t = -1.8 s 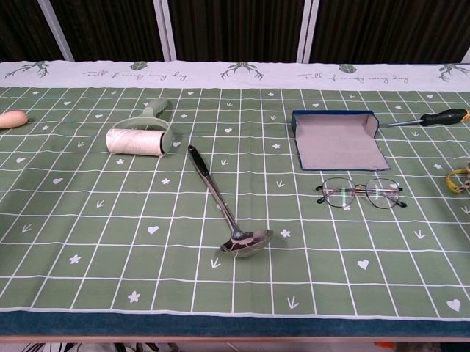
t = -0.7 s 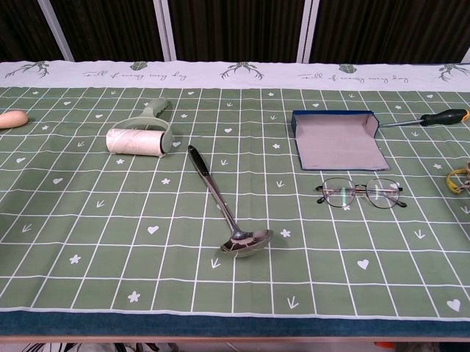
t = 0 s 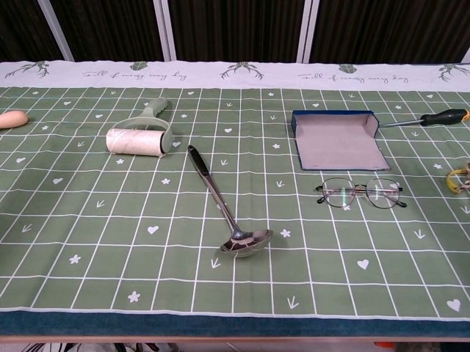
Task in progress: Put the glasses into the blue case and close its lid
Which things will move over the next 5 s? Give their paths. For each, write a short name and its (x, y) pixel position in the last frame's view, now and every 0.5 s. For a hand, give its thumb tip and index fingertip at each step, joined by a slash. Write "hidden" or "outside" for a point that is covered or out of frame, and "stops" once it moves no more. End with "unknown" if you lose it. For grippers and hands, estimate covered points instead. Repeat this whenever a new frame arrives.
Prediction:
thin-framed glasses: (361, 193) (361, 193) (361, 193) (361, 193) (361, 192) (360, 191) (357, 190) (353, 171) (353, 122) (344, 120) (336, 122)
five-fingered robot hand: outside outside (373, 194)/(363, 161) (368, 194)/(364, 176) (363, 193)/(362, 181) (357, 189)/(359, 183) (354, 186)/(356, 182) (351, 167)/(353, 164) (350, 117)/(352, 115) (341, 115)/(343, 112) (333, 119)/(334, 116)

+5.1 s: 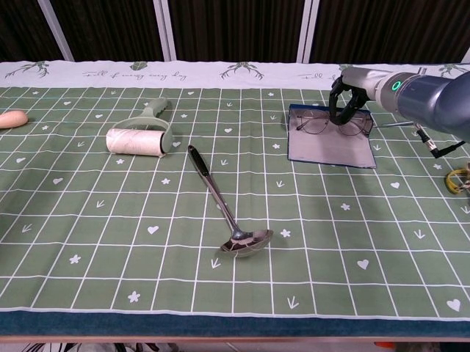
five-fingered robot hand: (331, 120)/(333, 117) (328, 125)/(329, 117) (326, 120)/(321, 70) (332, 110)/(315, 84) (339, 129)/(320, 110) (346, 139)/(327, 124) (350, 140)/(331, 125) (351, 137)/(334, 122) (344, 153)/(330, 116) (349, 159)/(334, 103) (351, 161)/(336, 98)

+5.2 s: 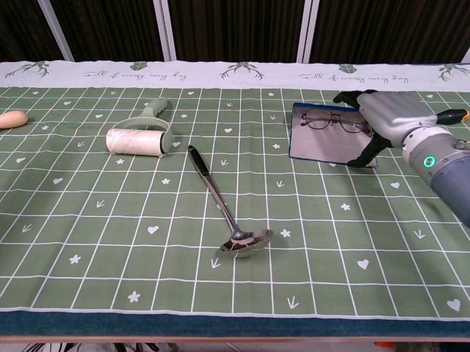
thin-framed glasses: (336, 121) (336, 121) (335, 120) (335, 120) (333, 117) (332, 113) (328, 108) (328, 108) (328, 108) (327, 109) (324, 111)
blue glasses case: (333, 135) (333, 135) (333, 133) (333, 133) (332, 129) (331, 122) (329, 115) (329, 112) (329, 113) (328, 113) (325, 114)
five-fingered robot hand: (347, 164)/(334, 101) (344, 166)/(332, 107) (343, 164)/(331, 111) (343, 164)/(331, 111) (343, 158)/(330, 111) (343, 148)/(333, 107) (346, 135)/(335, 95) (344, 127)/(335, 97) (339, 131)/(335, 115) (337, 129)/(335, 122) (335, 128)/(333, 122)

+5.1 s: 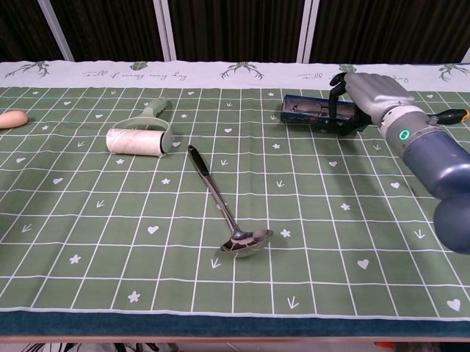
thin-framed glasses: (324, 111) (317, 131) (316, 140) hidden hidden hidden hidden hidden hidden hidden hidden
blue glasses case: (324, 114) (317, 132) (319, 138) (318, 129) (318, 119) (317, 118) (316, 120) stops
five-fingered robot hand: (335, 128)/(332, 122) (336, 142)/(334, 134) (335, 140)/(337, 131) (329, 124)/(329, 115) (327, 112)/(329, 104) (331, 112)/(327, 98) (335, 116)/(325, 91) (330, 124)/(325, 83) (333, 132)/(327, 95) (332, 132)/(329, 107) (335, 129)/(329, 100)

